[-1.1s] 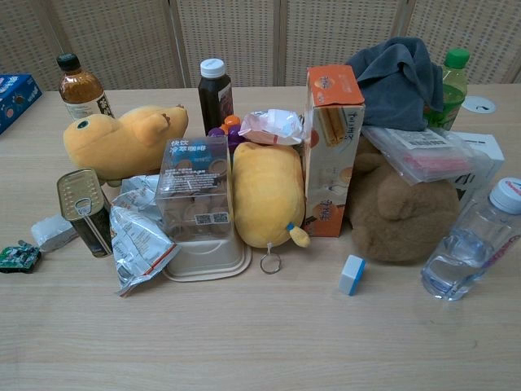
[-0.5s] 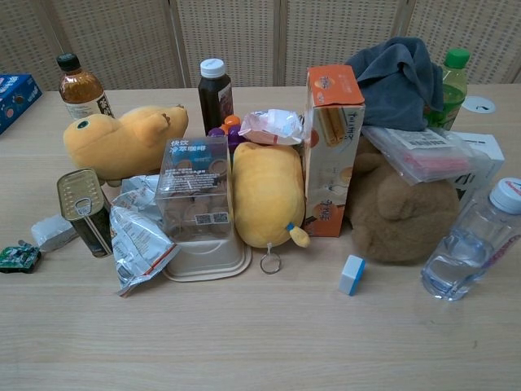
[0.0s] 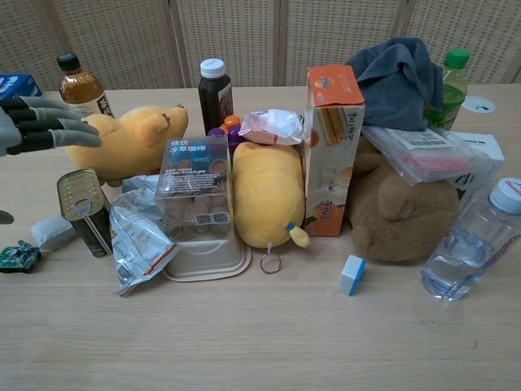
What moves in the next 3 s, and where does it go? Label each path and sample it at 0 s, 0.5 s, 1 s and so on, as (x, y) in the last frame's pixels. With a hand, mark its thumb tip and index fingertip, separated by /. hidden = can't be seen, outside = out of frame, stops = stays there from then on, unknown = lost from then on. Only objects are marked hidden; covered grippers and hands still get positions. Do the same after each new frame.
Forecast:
metal can with pull tab: (86, 213) (86, 213) (84, 217) (79, 223) (71, 182) (68, 104) (69, 45)
silver-blue snack bag: (142, 232) (142, 232) (139, 235) (134, 241) (130, 211) (129, 187) (133, 205)
yellow plush animal with green eye: (126, 143) (126, 143) (123, 148) (119, 156) (117, 158) stops
robot hand: (11, 219)/(99, 143) (39, 237)/(125, 168) (49, 243)/(120, 186) (63, 246)/(110, 206) (74, 210)/(105, 177) (76, 136)/(99, 101) (78, 81)/(95, 43)

